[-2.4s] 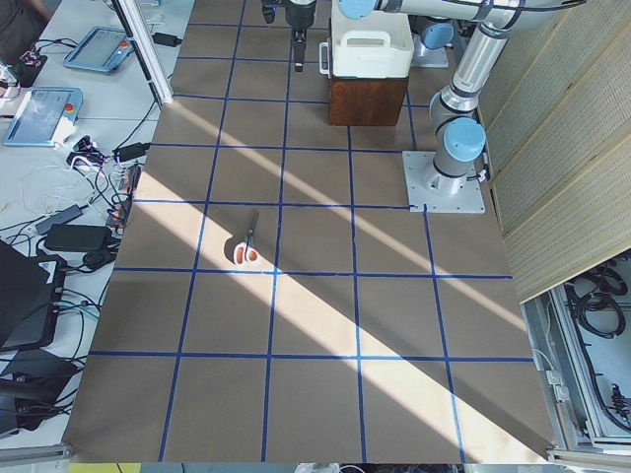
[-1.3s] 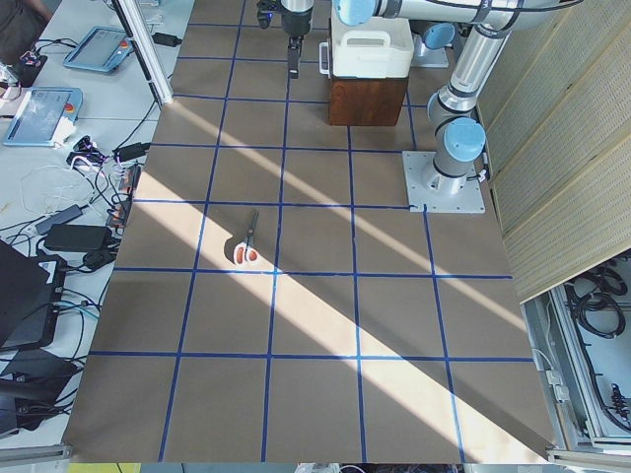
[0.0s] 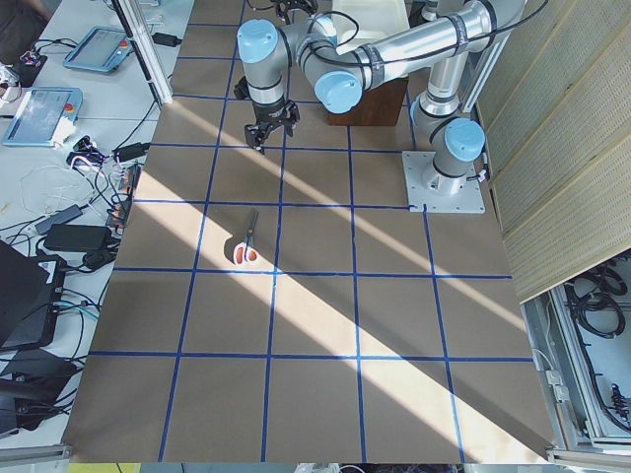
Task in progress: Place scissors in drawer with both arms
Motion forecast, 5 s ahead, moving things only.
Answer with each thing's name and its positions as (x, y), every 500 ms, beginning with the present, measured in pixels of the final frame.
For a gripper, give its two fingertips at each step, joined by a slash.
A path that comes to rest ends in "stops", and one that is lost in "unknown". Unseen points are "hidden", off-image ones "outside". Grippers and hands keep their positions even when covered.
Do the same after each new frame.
orange-handled scissors: (248, 240) (248, 240) (248, 240) (248, 240) (248, 240) (248, 240) (248, 241) (248, 241) (248, 241) (245, 237) (241, 221)
wooden drawer with white handle: (349, 65) (349, 65) (349, 65) (349, 65) (349, 65) (349, 65) (342, 65) (334, 64) (326, 64) (316, 65) (310, 65)
robot's left gripper: (264, 153)/(289, 136) (252, 183)/(281, 173) (243, 207)/(273, 203) (239, 226)/(267, 225) (238, 234)/(265, 236) (240, 237)/(267, 238) (241, 238)/(267, 239) (243, 239)/(261, 241) (247, 240)/(256, 241) (245, 237)/(255, 238) (239, 220)/(248, 222)
robot's right gripper: (313, 27)/(291, 30) (319, 43)/(297, 51) (321, 53)/(300, 62) (325, 57)/(304, 66) (326, 60)/(307, 69) (324, 64)/(307, 72) (321, 63)/(305, 71) (311, 61)/(294, 67) (298, 64)/(281, 67) (286, 66)/(268, 67) (281, 65)/(263, 66)

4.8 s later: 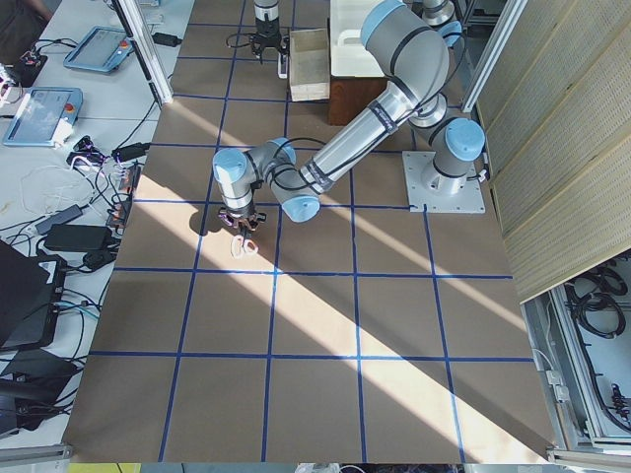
orange-handled scissors: (244, 236) (238, 203) (239, 170) (251, 138) (263, 106) (277, 77) (295, 60) (305, 61) (311, 62) (312, 65) (312, 70)
robot's left gripper: (242, 231)/(252, 232) (234, 200)/(244, 202) (235, 167)/(245, 170) (243, 136)/(253, 138) (254, 106)/(264, 108) (272, 76)/(281, 77) (290, 62)/(299, 62) (303, 62)/(311, 61) (307, 64)/(316, 64) stops
robot's right gripper: (282, 66)/(264, 66) (279, 65)/(261, 65) (278, 62)/(255, 59) (277, 41)/(254, 33) (294, 9)/outside outside outside outside outside stops

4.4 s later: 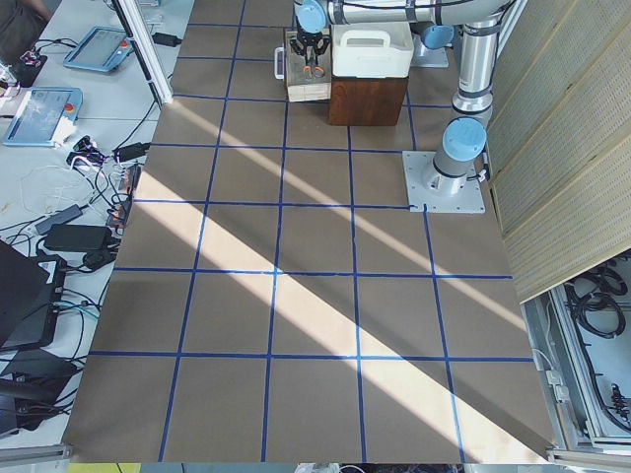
robot's left gripper: (308, 65)/(317, 64) (309, 68)/(317, 67) (308, 67)/(318, 67) (301, 59)/(321, 58) (294, 47)/(314, 42) (285, 45)/(303, 32) (277, 61)/(286, 42) (274, 80)/(278, 59) (285, 82)/(287, 60) stops

